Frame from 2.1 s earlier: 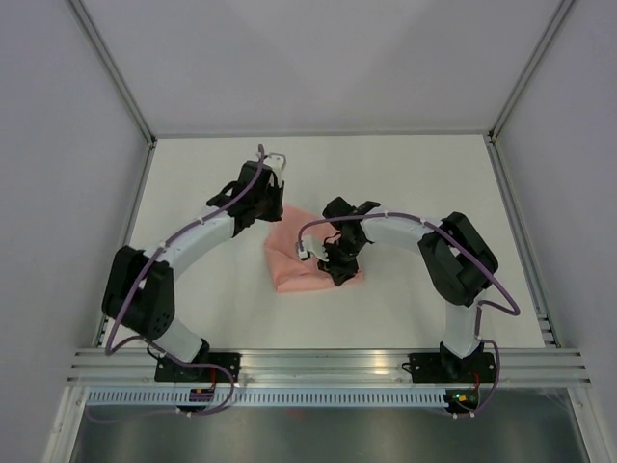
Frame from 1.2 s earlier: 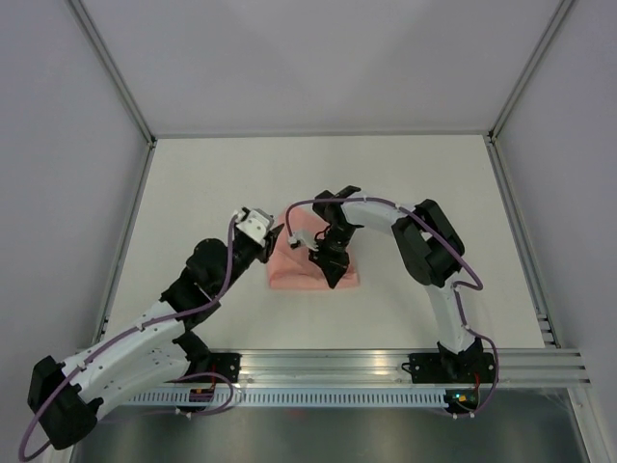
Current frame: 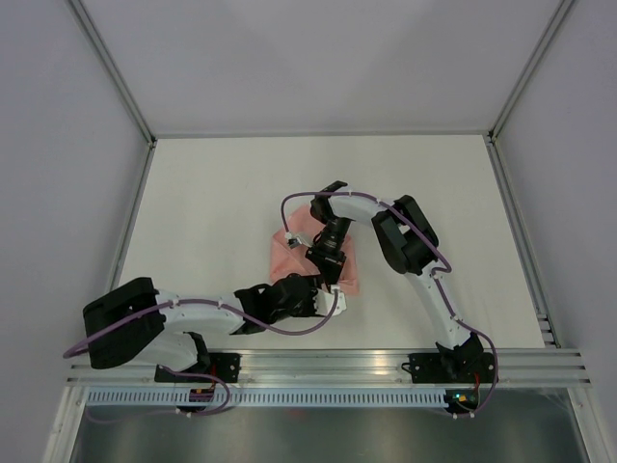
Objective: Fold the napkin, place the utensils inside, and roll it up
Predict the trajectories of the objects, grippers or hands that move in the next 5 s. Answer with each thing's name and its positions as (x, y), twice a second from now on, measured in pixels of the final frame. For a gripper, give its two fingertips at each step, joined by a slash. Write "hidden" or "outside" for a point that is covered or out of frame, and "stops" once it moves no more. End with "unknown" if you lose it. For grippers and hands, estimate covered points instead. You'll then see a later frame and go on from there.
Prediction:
pink cloth napkin: (312, 255) (312, 255) (312, 254) (307, 257) (305, 262) (306, 267) (307, 270) (308, 271) (311, 274) stops
robot's left gripper: (314, 280)/(317, 298) (317, 279)/(319, 297) (323, 284)/(323, 285) (329, 287)/(329, 287) (337, 289)/(337, 289) (338, 289)/(338, 289) (335, 290)/(335, 290) (336, 290)/(336, 290) (339, 294)/(339, 294) stops
robot's right gripper: (330, 290)/(331, 290) (331, 290)/(331, 289) (332, 290)/(332, 289) (335, 286)/(337, 283) (337, 268)/(339, 263) (336, 266)/(339, 263) (336, 266)/(340, 263) (340, 255)/(344, 251) (362, 258)/(365, 243) (367, 297)/(364, 273) (358, 305)/(352, 282)

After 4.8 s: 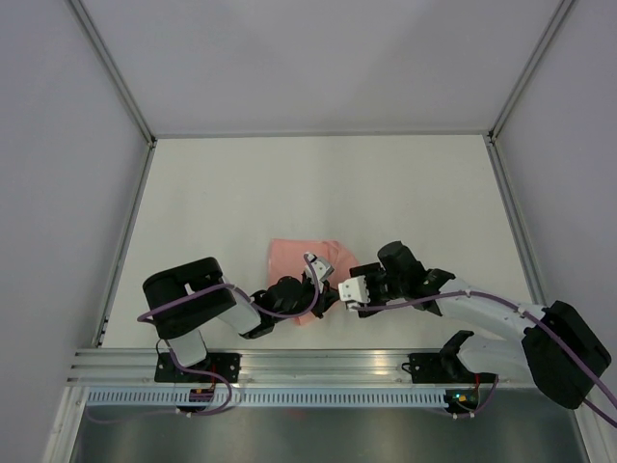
pink cloth napkin: (313, 274) (311, 276) (309, 278) (314, 277) (324, 276) (319, 276) (323, 278) (336, 281) stops
robot's left gripper: (340, 296)/(340, 296) (341, 297)/(341, 297) (338, 298)/(338, 298) (330, 293)/(338, 300) (301, 268)/(315, 275) (262, 238)/(280, 239) (273, 221)/(289, 226) (325, 250)/(336, 265) (337, 291)/(342, 312) (340, 295)/(343, 316) (344, 306)/(344, 309)
robot's right gripper: (357, 300)/(352, 277) (353, 300)/(347, 279) (348, 296)/(346, 291) (351, 296)/(350, 293) (356, 299)/(355, 296) (351, 300)/(350, 297) (345, 304)/(344, 302) (352, 313)/(352, 312) stops

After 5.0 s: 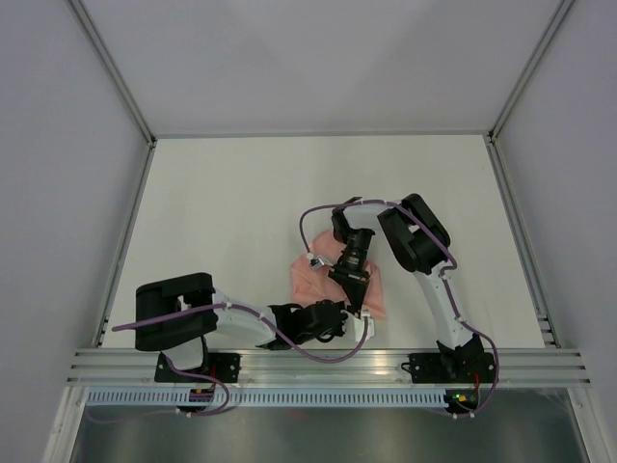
pink cloth napkin: (337, 280) (330, 277) (328, 279) (325, 282) (323, 285) (321, 285) stops
robot's left gripper: (344, 306)/(344, 308) (348, 306)/(348, 306) (350, 305)/(350, 306) (350, 306)/(350, 306) (350, 307)/(350, 307) (349, 308)/(349, 308) (341, 298)/(346, 306) (340, 285)/(346, 296) (342, 296)/(347, 313) (339, 294)/(344, 315) (343, 305)/(344, 309)
robot's right gripper: (356, 311)/(357, 310) (355, 302)/(356, 298) (362, 259)/(363, 250) (381, 278)/(381, 263) (371, 301)/(367, 283) (366, 303)/(363, 290) (364, 300)/(364, 297) (360, 300)/(360, 297) (358, 306)/(358, 305) stops

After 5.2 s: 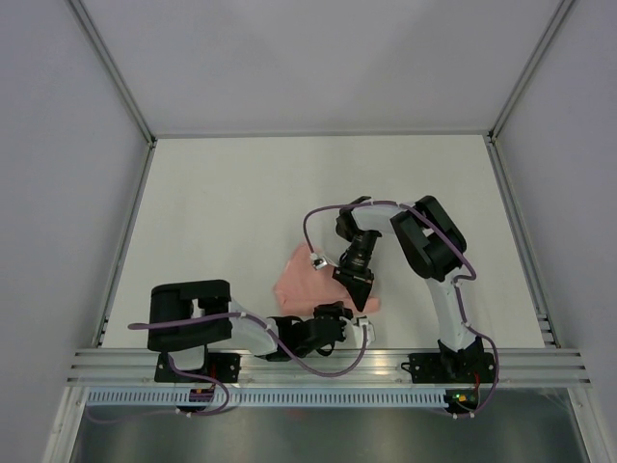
pink cloth napkin: (318, 287) (319, 291) (323, 293) (325, 294) (324, 293) (325, 292) (323, 292) (318, 291) (314, 292) (315, 286) (332, 271)
robot's left gripper: (343, 305)/(344, 310) (345, 308)/(346, 312) (347, 308)/(349, 312) (348, 311)/(349, 314) (350, 310)/(351, 313) (349, 308)/(349, 309) (349, 307)/(349, 308) (334, 284)/(340, 293) (294, 245)/(306, 252) (280, 233)/(293, 240) (313, 242)/(323, 253)
robot's right gripper: (359, 310)/(359, 308) (359, 267)/(360, 259) (377, 282)/(378, 267) (363, 305)/(361, 286) (357, 311)/(354, 292) (358, 314)/(354, 296) (356, 314)/(353, 303) (356, 309)/(354, 304) (348, 305)/(346, 301) (346, 298)/(344, 294) (358, 291)/(358, 288)

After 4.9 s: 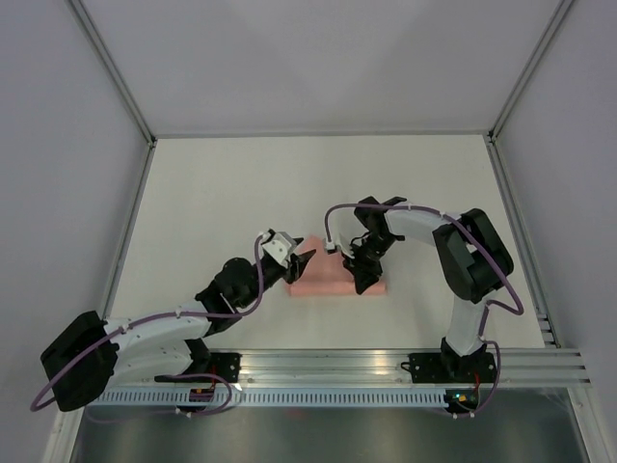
pink cloth napkin: (332, 271) (336, 275) (348, 282) (348, 282) (350, 285) (354, 289) (357, 290) (356, 290) (353, 288) (347, 281) (342, 274)
robot's left gripper: (306, 239)/(316, 249) (336, 275)/(343, 291) (341, 280)/(345, 299) (352, 292)/(352, 302) (356, 300)/(356, 300) (361, 301)/(361, 301) (366, 301)/(366, 301) (365, 301)/(365, 301) (362, 295)/(363, 299) (344, 279)/(348, 285) (318, 241)/(325, 247)
robot's right gripper: (358, 291)/(358, 288) (358, 294)/(359, 291) (367, 305)/(368, 304) (369, 305)/(369, 304) (372, 296)/(373, 293) (389, 249)/(392, 239) (385, 291)/(385, 272) (376, 307)/(374, 287) (373, 296)/(373, 294) (368, 290)/(367, 287) (362, 285)/(361, 282)

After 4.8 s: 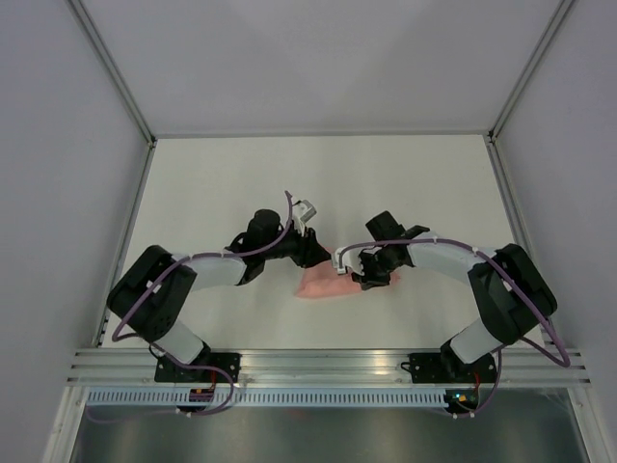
pink cloth napkin: (342, 276) (340, 270) (350, 280) (353, 283) (354, 283) (361, 281) (365, 282) (365, 283) (364, 282) (358, 277) (352, 273)
robot's left gripper: (326, 251)/(331, 256) (304, 233)/(313, 240) (328, 272)/(335, 288) (345, 280)/(348, 300) (352, 289)/(352, 290) (358, 290)/(358, 290) (362, 287)/(362, 287) (364, 285)/(364, 285) (363, 284)/(364, 286) (351, 280)/(355, 286) (332, 254)/(340, 264)
robot's right gripper: (363, 286)/(362, 284) (361, 283)/(361, 281) (364, 294)/(364, 293) (366, 296)/(366, 296) (368, 295)/(368, 294) (374, 264)/(376, 257) (391, 257)/(396, 243) (381, 297)/(382, 277) (377, 289)/(377, 281) (372, 283)/(372, 279) (366, 277)/(366, 274)

